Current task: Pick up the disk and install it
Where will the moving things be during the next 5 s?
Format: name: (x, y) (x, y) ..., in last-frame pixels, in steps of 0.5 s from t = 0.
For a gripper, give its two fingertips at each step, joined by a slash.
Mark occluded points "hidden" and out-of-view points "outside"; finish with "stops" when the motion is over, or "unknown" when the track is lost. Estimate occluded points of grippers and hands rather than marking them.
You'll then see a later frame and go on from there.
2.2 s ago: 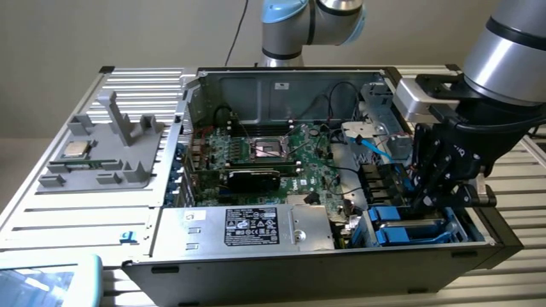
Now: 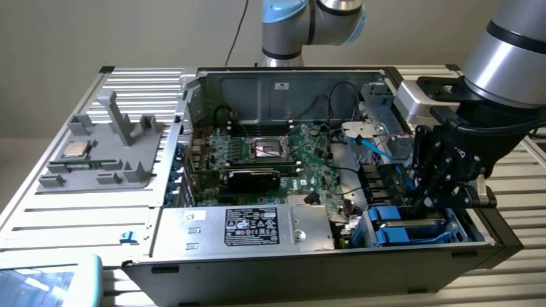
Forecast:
gripper: (419, 204)/(421, 208) (420, 203)/(423, 207) (420, 200)/(425, 209) (420, 200)/(425, 209) (424, 198)/(429, 207) (438, 188)/(443, 197) (444, 183)/(450, 192) (441, 181)/(447, 190) (435, 178)/(442, 187) (428, 174)/(434, 182) (419, 174)/(425, 182)

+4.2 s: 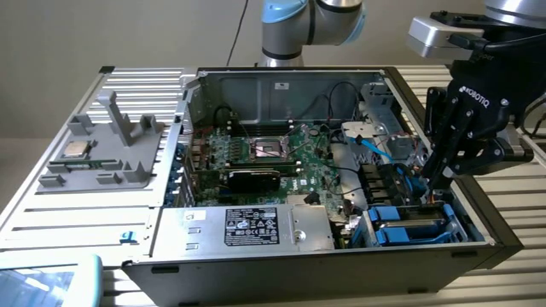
gripper: (433, 176)/(440, 185) (423, 173)/(429, 182) (419, 174)/(425, 182) (419, 174)/(425, 182) (419, 174)/(425, 182) (419, 174)/(425, 183) (422, 176)/(428, 185) (417, 178)/(422, 187) (414, 182)/(419, 190) stops

